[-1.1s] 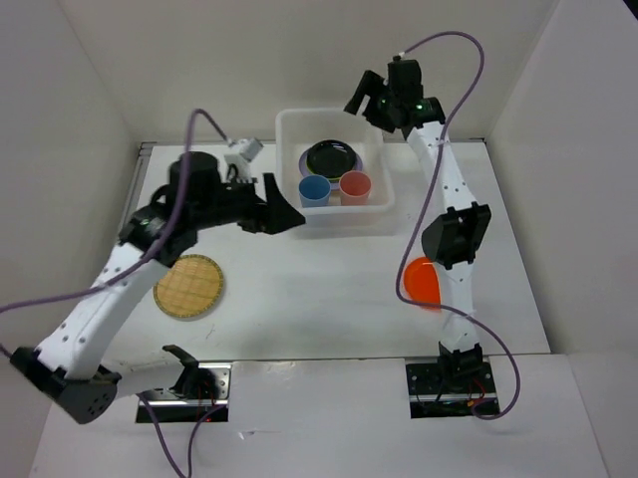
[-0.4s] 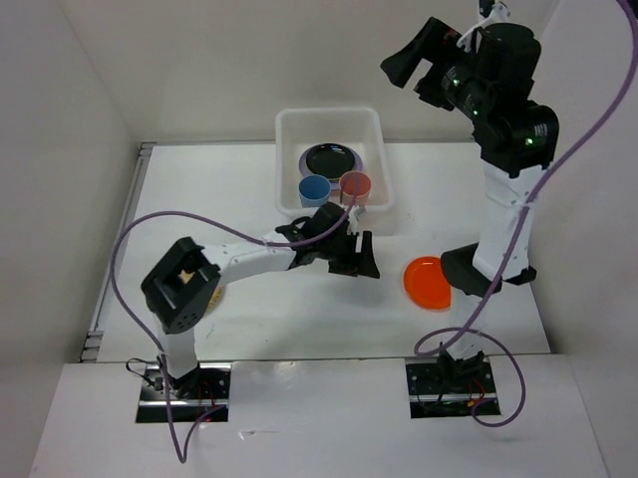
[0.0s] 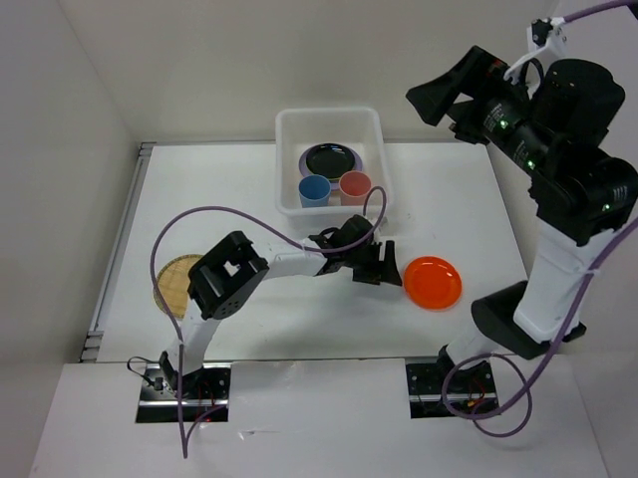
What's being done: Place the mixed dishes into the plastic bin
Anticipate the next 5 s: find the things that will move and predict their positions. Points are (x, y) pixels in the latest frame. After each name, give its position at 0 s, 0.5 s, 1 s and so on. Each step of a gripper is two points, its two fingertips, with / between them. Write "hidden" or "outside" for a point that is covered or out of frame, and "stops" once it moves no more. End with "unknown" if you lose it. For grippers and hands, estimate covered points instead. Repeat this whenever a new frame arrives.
orange plate: (432, 283) (434, 285) (437, 289) (428, 247) (369, 160) (346, 137) (338, 148) (331, 160) stops
robot's left gripper: (380, 283)/(399, 283) (404, 280)/(418, 279) (414, 284)/(414, 284) (399, 257)/(399, 257) (332, 143)/(332, 143) (324, 143)/(324, 143) (309, 152)/(309, 152) (305, 165)/(315, 159) (274, 104)/(294, 93) (169, 87)/(198, 80) (168, 160)/(197, 156)
robot's right gripper: (410, 93)/(446, 107) (425, 142)/(462, 154) (420, 140)/(456, 152) (475, 95)/(512, 111) (469, 92)/(506, 108) (426, 135)/(461, 146) (423, 131)/(457, 141) (417, 135)/(450, 145) (353, 179)/(377, 185) (240, 265)/(259, 270) (211, 288)/(227, 293)

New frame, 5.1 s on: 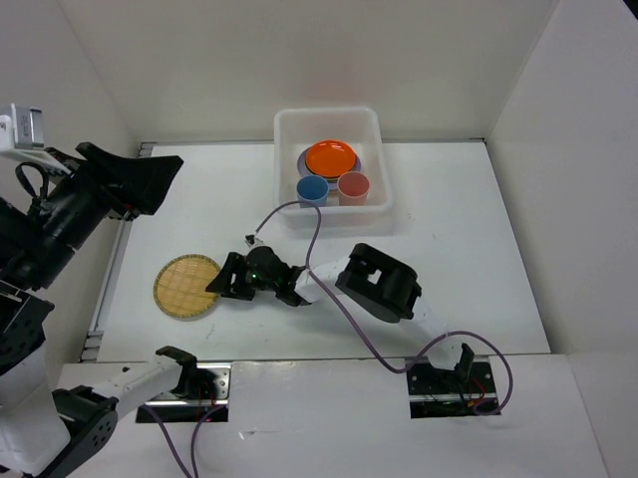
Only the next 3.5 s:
round woven bamboo plate: (188, 286) (185, 286) (192, 239) (249, 142) (318, 127) (336, 157) stops
robot's left gripper: (155, 157)/(183, 155) (168, 166)/(195, 164) (149, 168)/(174, 168) (122, 168)/(142, 174) (138, 163)/(159, 167) (153, 163)/(172, 166) (160, 161)/(179, 164) (203, 159)/(224, 160)
robot's right gripper: (208, 288)/(222, 293) (208, 291)/(210, 291) (193, 271)/(193, 271) (283, 131)/(284, 132) (334, 150)/(335, 150) (352, 164)/(352, 164) (340, 150)/(356, 165) (339, 96)/(364, 110)

